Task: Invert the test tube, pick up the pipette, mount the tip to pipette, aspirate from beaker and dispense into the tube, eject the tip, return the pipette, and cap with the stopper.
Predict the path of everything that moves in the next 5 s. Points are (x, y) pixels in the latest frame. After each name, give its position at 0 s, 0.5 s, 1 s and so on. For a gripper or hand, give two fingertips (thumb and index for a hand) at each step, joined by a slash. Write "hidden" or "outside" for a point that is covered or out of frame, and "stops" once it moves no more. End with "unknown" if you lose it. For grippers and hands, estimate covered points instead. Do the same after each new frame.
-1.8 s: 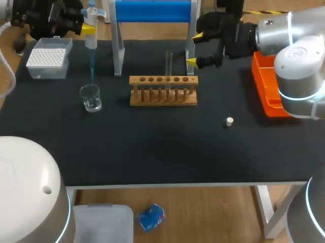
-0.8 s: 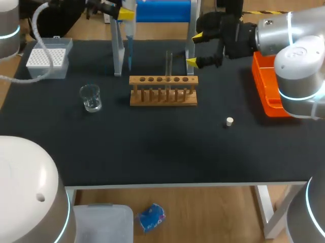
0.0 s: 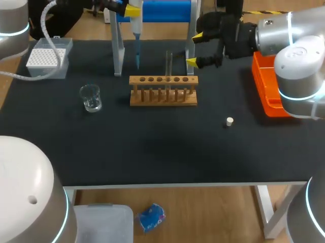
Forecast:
white pipette with blue tip: (137, 18) (161, 2) (171, 0) (175, 0) (174, 0) (173, 0) (172, 0) (170, 0) (170, 0) (175, 1) (173, 3)
robot's left gripper: (143, 5)/(142, 10) outside outside outside outside outside outside outside outside outside outside

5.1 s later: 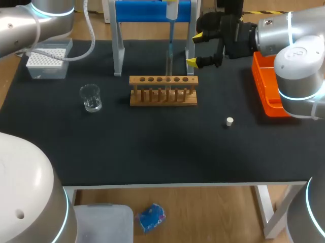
white pipette with blue tip: (173, 4) (173, 6) (173, 7) (172, 8) (173, 10) (173, 11) (173, 13) (173, 14) stops
robot's left gripper: outside outside outside outside/(177, 1) outside/(179, 2) outside/(178, 4) (179, 1)/(178, 6) (179, 3)/(178, 8) stops

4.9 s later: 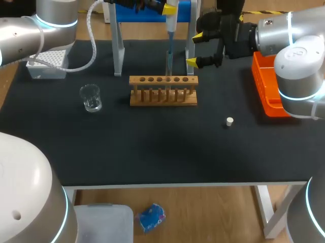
robot's right gripper: (185, 61)/(191, 42) (185, 61)/(191, 42) (185, 61)/(191, 42) (185, 61)/(191, 42) (185, 61)/(191, 42) (185, 61)/(191, 42) (191, 42)/(196, 21) (195, 22)/(200, 1) (196, 10)/outside (193, 3)/outside outside

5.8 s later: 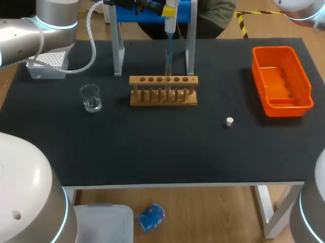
robot's right gripper: outside outside outside outside outside outside outside outside outside (193, 15)/outside (196, 45)/(203, 23)

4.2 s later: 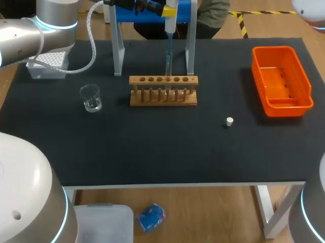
white pipette with blue tip: (171, 17) (171, 17) (171, 17) (171, 17) (171, 17) (171, 17) (171, 17) (171, 15) (171, 12) (172, 10) (172, 6)
robot's left gripper: (177, 6)/(176, 11) (177, 6)/(176, 11) (177, 6)/(176, 11) (177, 6)/(176, 11) (177, 6)/(176, 11) (177, 6)/(176, 11) (177, 6)/(176, 11) (177, 4)/(176, 8) (177, 1)/(176, 6) outside/(177, 3) outside/(179, 1)
robot's right gripper: outside (196, 29)/(203, 7) (194, 52)/(200, 31) (190, 68)/(197, 49) (185, 66)/(192, 48) stops

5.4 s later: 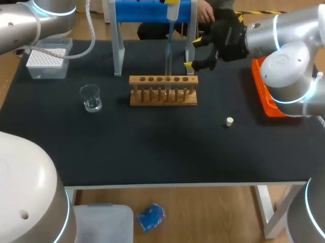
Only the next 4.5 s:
white pipette with blue tip: (174, 4) (174, 1) (175, 0) (176, 0) (173, 0) (162, 5) (151, 19) (147, 36) (150, 47) (153, 53)
human hand on the right: (212, 11)/(214, 21) (201, 7)/(198, 15) (203, 5)/(198, 16) (202, 14)/(197, 24) (197, 30)/(195, 36) (197, 30)/(195, 37) (197, 35)/(196, 41) (196, 35)/(194, 40) (196, 37)/(194, 42) (196, 38)/(194, 43)
robot's left gripper: outside outside outside outside outside outside (153, 6)/(152, 12) (154, 23)/(152, 28) (157, 32)/(156, 38) (159, 41)/(158, 47)
robot's right gripper: (184, 65)/(191, 46) (184, 65)/(191, 46) (184, 65)/(191, 46) (184, 65)/(191, 46) (184, 65)/(191, 46) (184, 65)/(191, 46) (184, 65)/(191, 46) (189, 80)/(193, 60) (200, 92)/(203, 71) (187, 89)/(188, 66)

